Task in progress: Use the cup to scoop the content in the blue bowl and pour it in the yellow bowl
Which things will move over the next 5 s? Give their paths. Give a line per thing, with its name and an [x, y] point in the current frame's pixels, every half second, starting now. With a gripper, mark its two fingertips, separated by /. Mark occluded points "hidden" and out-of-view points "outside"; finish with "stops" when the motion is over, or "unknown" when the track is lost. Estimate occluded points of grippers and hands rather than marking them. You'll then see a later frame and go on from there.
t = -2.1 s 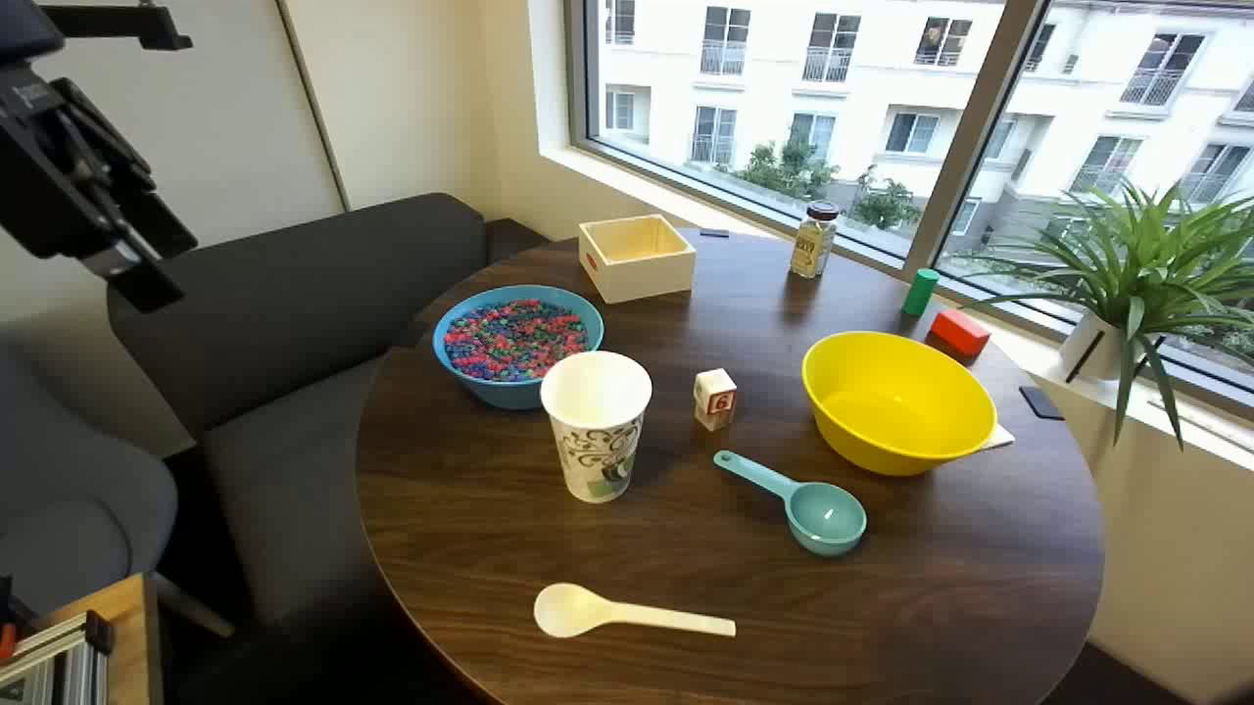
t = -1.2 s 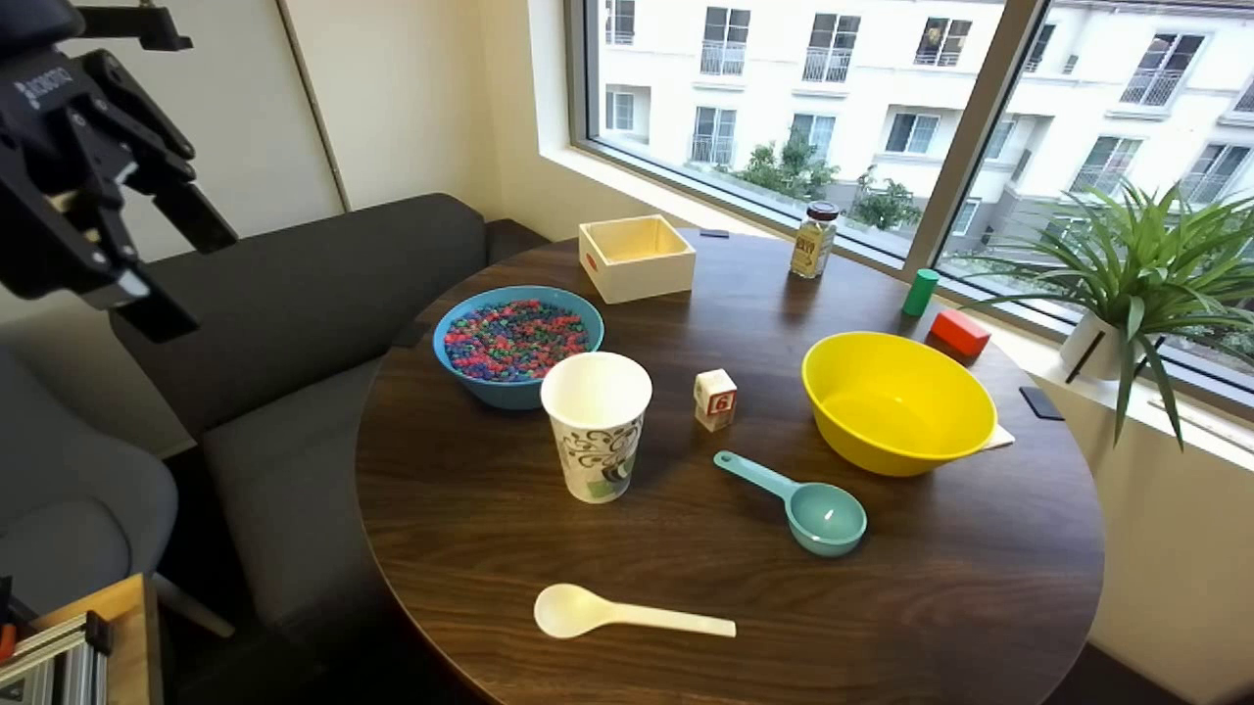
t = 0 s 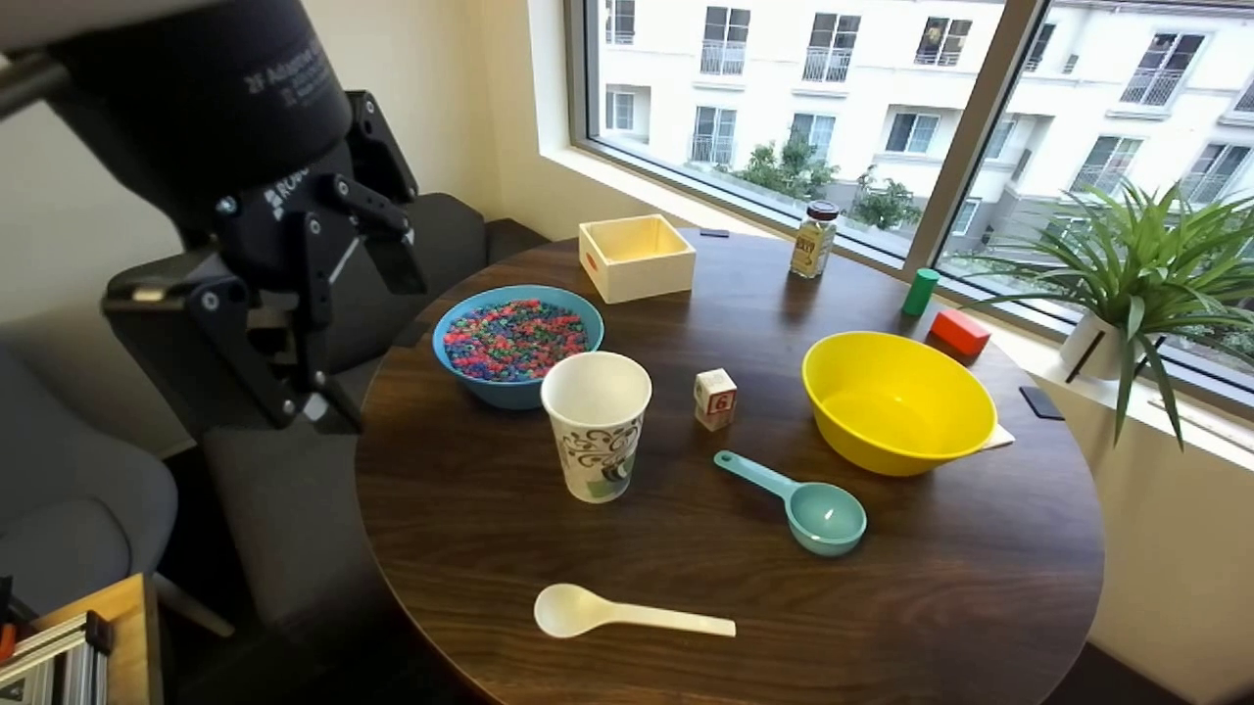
gripper: [351, 431]/[411, 303] [452, 507]/[512, 369] [535, 516]/[588, 391] [582, 524]/[634, 409] [601, 523]/[656, 422] [608, 521]/[664, 434] [595, 526]/[655, 449] [595, 522]/[656, 453] [586, 519]/[647, 455] [580, 511]/[641, 450] [577, 510]/[637, 451]

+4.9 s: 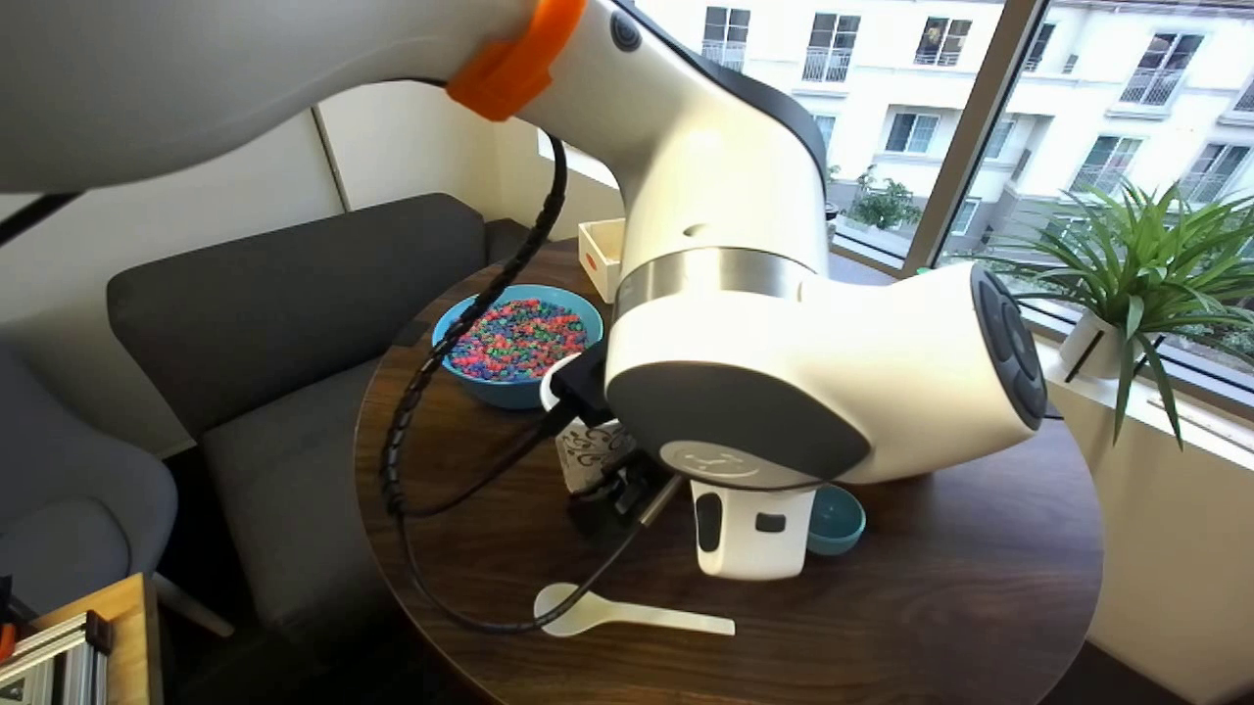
patterned paper cup: [596, 425] [597, 423] [601, 418] [594, 398] [593, 391] [596, 387] [598, 384] [598, 364] [576, 318] [575, 307] [563, 304]
gripper: [578, 509]/[638, 450] [576, 507]/[629, 455] [582, 497]/[624, 456] [585, 473]/[623, 433] [583, 477]/[621, 435] [618, 450]/[647, 409] [637, 457]/[662, 415] [642, 447]/[665, 406] [624, 375]/[642, 348] [625, 349]/[647, 333] [616, 327]/[641, 319]

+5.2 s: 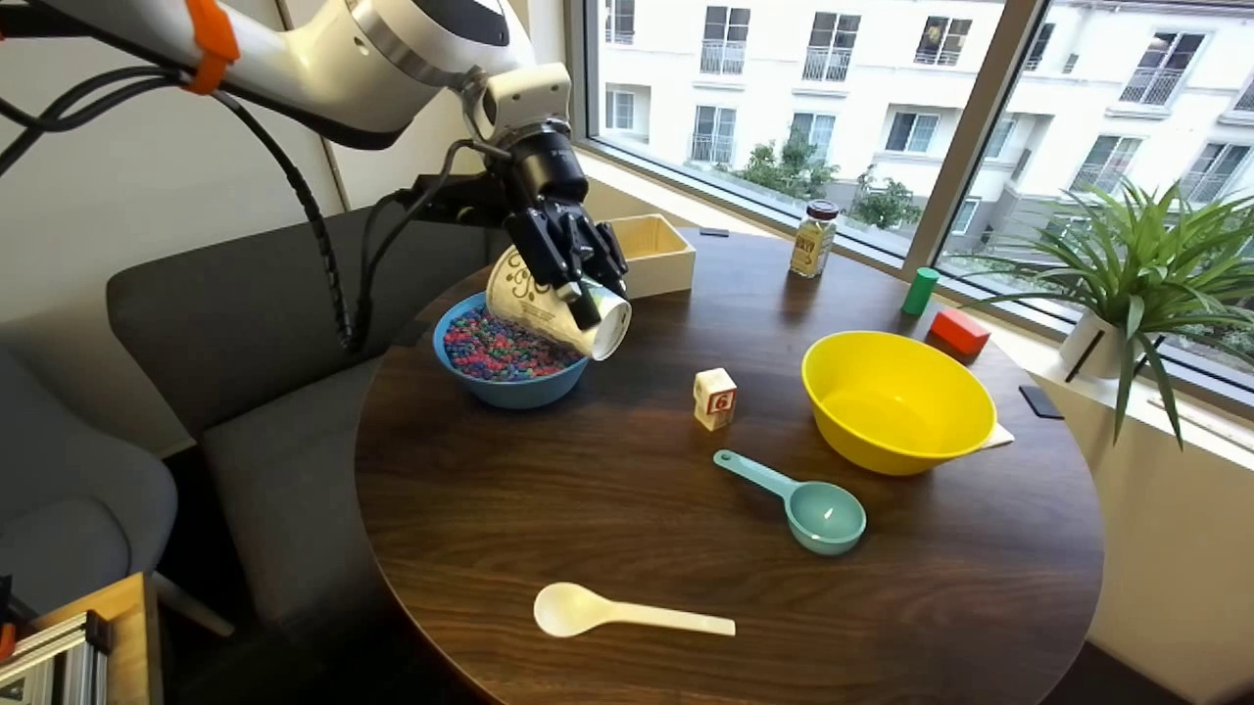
gripper: [596, 324]/[626, 318] [591, 321]/[623, 320] [593, 328]/[624, 329] [586, 323]/[618, 325] [571, 318]/[605, 323] [570, 313]/[604, 319] [569, 309]/[602, 314] [568, 310]/[600, 315] [567, 316]/[598, 319] [569, 317]/[598, 318] [587, 311]/[609, 307]

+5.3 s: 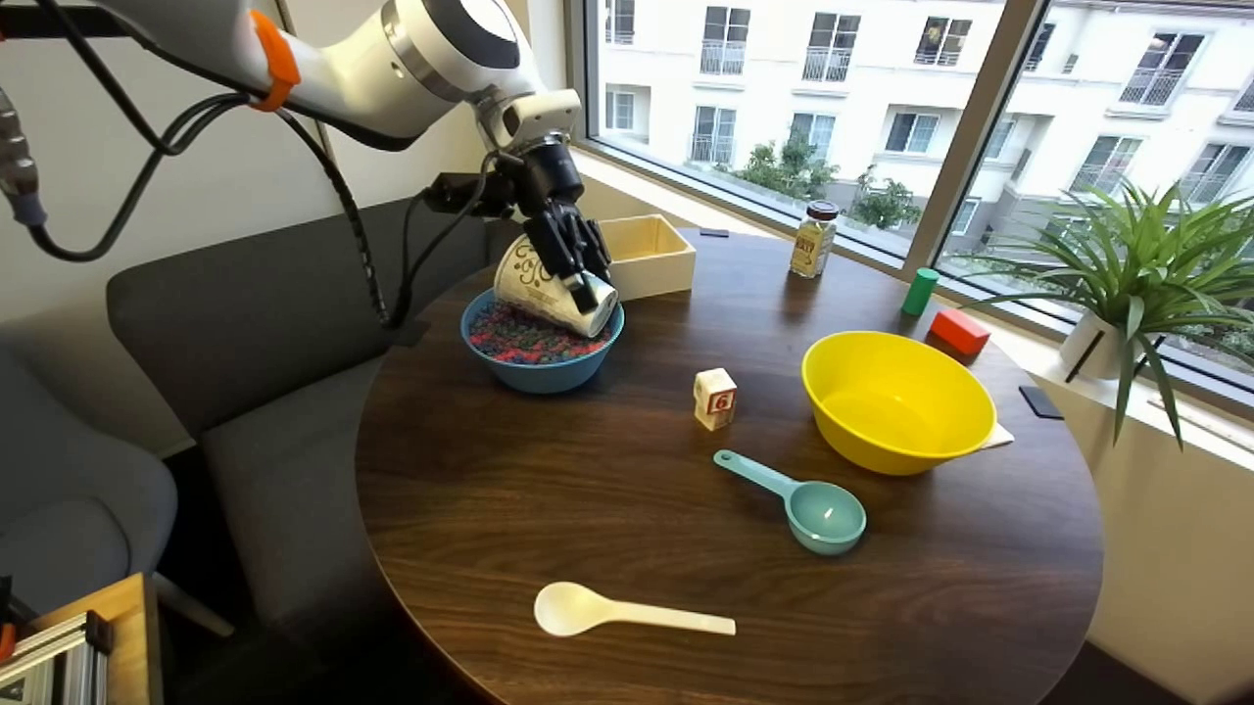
patterned paper cup: [553, 286] [557, 282] [558, 280] [559, 258] [560, 237] [560, 216] [562, 210] [584, 208] [678, 213] [764, 220] [847, 228]
gripper: [594, 308]/[611, 303] [600, 307]/[613, 299] [603, 308]/[613, 297] [607, 300]/[616, 286] [609, 272]/[619, 255] [608, 259]/[619, 237] [606, 260]/[621, 235] [630, 262]/[647, 237] [734, 266]/[754, 236] [846, 269]/[867, 237] [938, 266]/[955, 235]

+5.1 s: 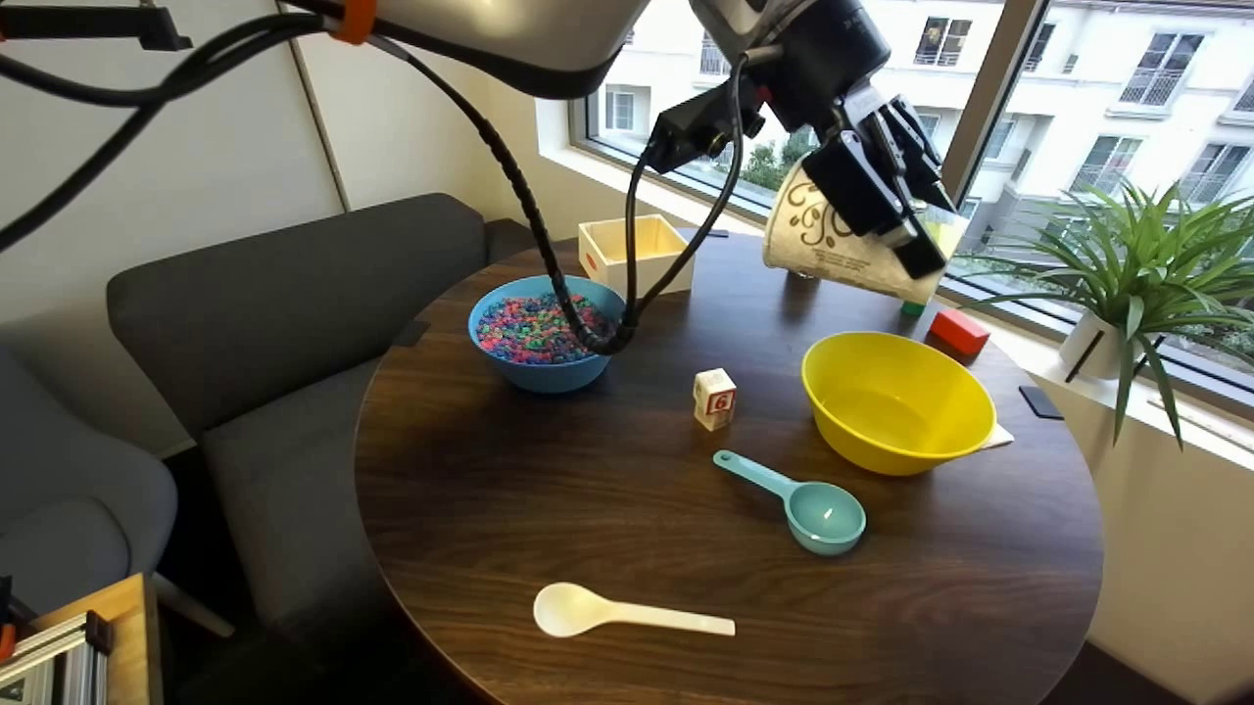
patterned paper cup: [858, 229] [914, 246] [970, 262] [995, 258] [1005, 255] [1022, 246] [1034, 239] [1015, 236] [964, 244] [870, 278] [790, 299]
gripper: [938, 267]/[955, 236] [972, 268]/[990, 235] [1066, 298]/[1085, 259] [1090, 274]/[1101, 238] [1101, 264]/[1105, 231] [1122, 241]/[1121, 211] [1142, 212]/[1136, 184] [1137, 233]/[1141, 199] [1057, 274]/[1073, 238] [945, 334]/[961, 299] [820, 378]/[836, 345]

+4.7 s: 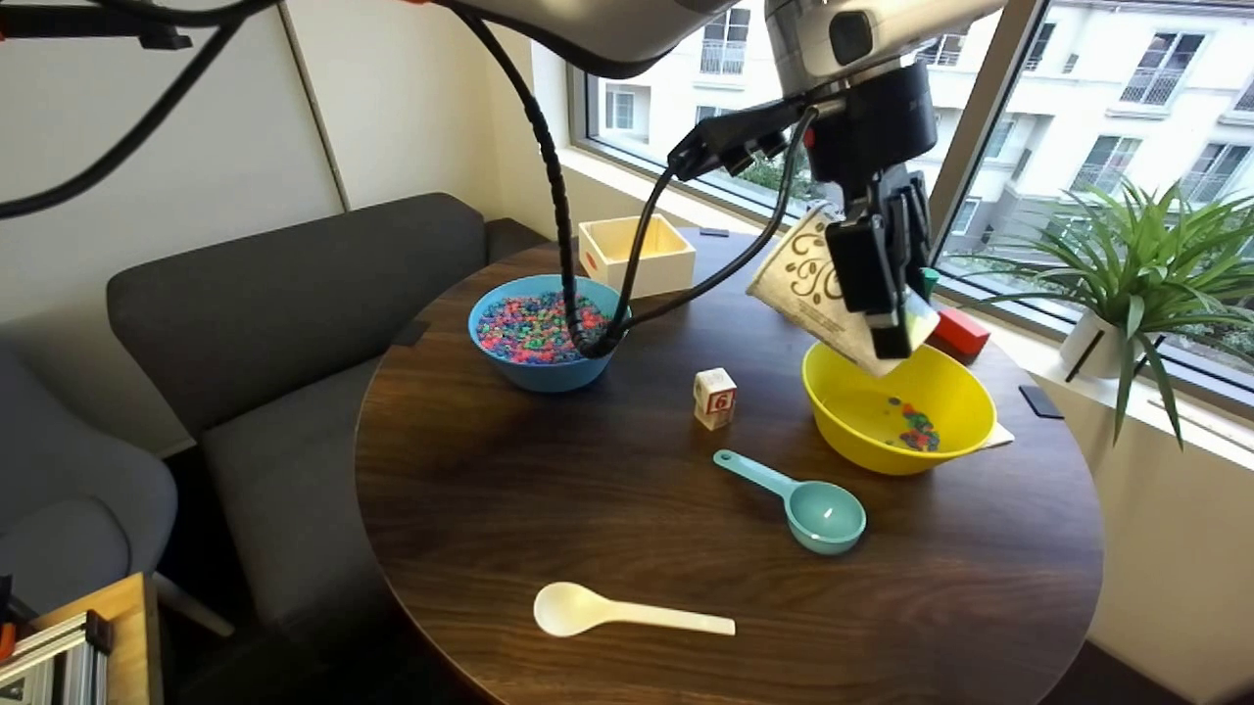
patterned paper cup: [839, 290] [775, 300] [728, 302] [678, 304] [597, 316] [581, 363] [586, 409] [583, 417] [587, 424] [596, 433] [596, 433]
gripper: [902, 357]/[919, 323] [805, 379]/[821, 346] [798, 379]/[814, 346] [704, 387]/[722, 350] [604, 404]/[628, 368] [582, 456]/[607, 417] [594, 498]/[614, 457] [594, 500]/[614, 458] [591, 511]/[620, 450] [613, 540]/[642, 473] [657, 543]/[682, 472]

